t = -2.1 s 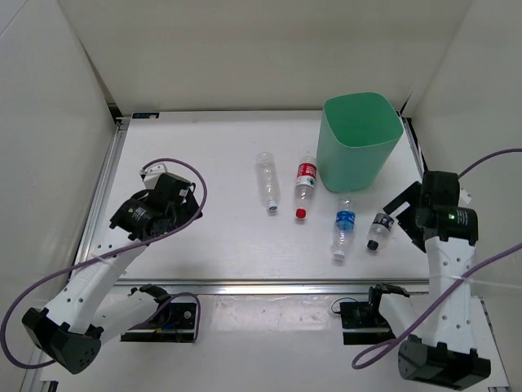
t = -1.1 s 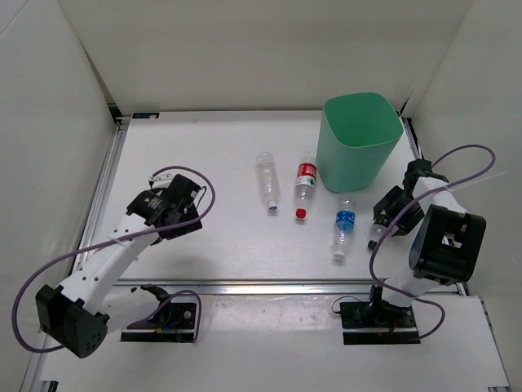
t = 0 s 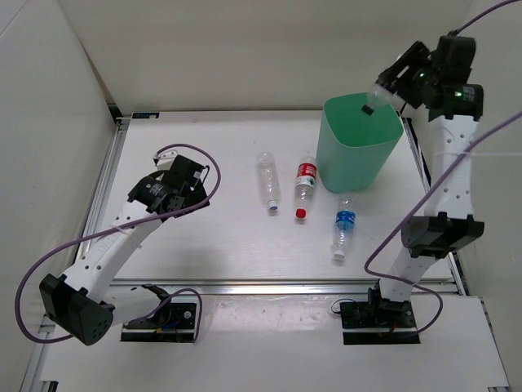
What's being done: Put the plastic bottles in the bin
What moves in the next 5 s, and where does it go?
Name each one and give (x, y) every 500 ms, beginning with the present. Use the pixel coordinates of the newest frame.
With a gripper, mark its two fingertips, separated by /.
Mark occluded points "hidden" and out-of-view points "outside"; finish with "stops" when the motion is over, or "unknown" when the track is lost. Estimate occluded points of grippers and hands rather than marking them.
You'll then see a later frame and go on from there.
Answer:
blue-label bottle: (344, 226) (344, 226) (344, 227) (349, 208) (362, 150) (369, 101) hidden hidden hidden hidden hidden
clear unlabelled bottle: (268, 181) (268, 181) (268, 181) (268, 181) (268, 181) (268, 181) (271, 182) (278, 185) (282, 186) (281, 186) (282, 172)
red-label bottle: (305, 185) (305, 185) (305, 185) (305, 185) (305, 185) (305, 185) (305, 185) (305, 185) (305, 185) (309, 186) (320, 190)
robot's left gripper: (170, 212)/(199, 202) (161, 211)/(190, 199) (169, 221)/(198, 212) (166, 230)/(195, 221) (184, 225)/(210, 214) (210, 197)/(233, 185) (245, 159)/(267, 150) (250, 178)/(273, 172) (261, 179)/(284, 174) (278, 184)/(297, 182) (268, 177)/(280, 173)
robot's right gripper: (382, 73)/(400, 92) (384, 126)/(410, 146) (338, 221)/(364, 235) (342, 227)/(355, 233) (369, 106)/(385, 117) (364, 97)/(391, 113) (356, 129)/(383, 145) (354, 151)/(380, 168) (354, 157)/(380, 173) (354, 161)/(380, 178) (359, 167)/(384, 185)

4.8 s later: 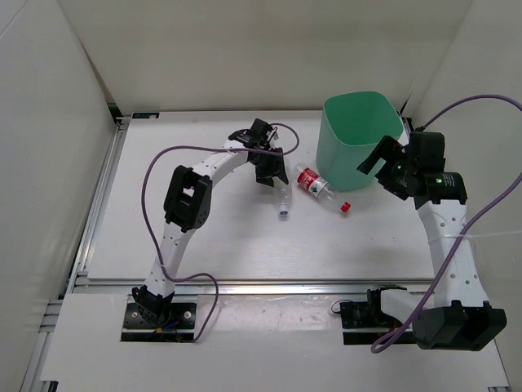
clear unlabelled bottle: (281, 186) (283, 137) (305, 65) (347, 107) (361, 137) (359, 143) stops
red-label bottle: (321, 188) (318, 193) (318, 194) (318, 194) (315, 203) (312, 213) (310, 220) (308, 224) (308, 225) (301, 193) (307, 77)
robot's left gripper: (273, 185)/(286, 182) (273, 140)/(285, 134) (297, 59)/(306, 51) (338, 90)/(357, 83) (267, 114)/(285, 99) (281, 193)/(297, 173) (277, 203)/(296, 185) (277, 210)/(294, 189) (282, 230)/(299, 213) (274, 199)/(284, 187) (285, 74)/(291, 57)
robot's right gripper: (359, 167)/(384, 184) (360, 167)/(385, 185) (369, 174)/(395, 193) (381, 182)/(410, 200) (377, 179)/(405, 197) (374, 183)/(402, 201) (373, 189)/(401, 207) (371, 192)/(397, 211) (370, 195)/(396, 213) (371, 199)/(398, 217) (373, 193)/(400, 211)

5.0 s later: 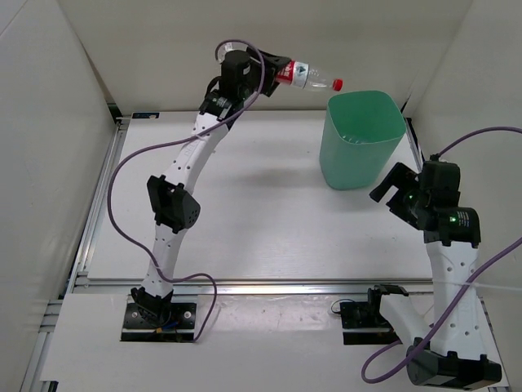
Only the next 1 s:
red-label bottle: (305, 76) (348, 114) (359, 119)
robot's left gripper: (282, 77)/(289, 60) (324, 109)/(341, 95) (232, 109)/(254, 97)

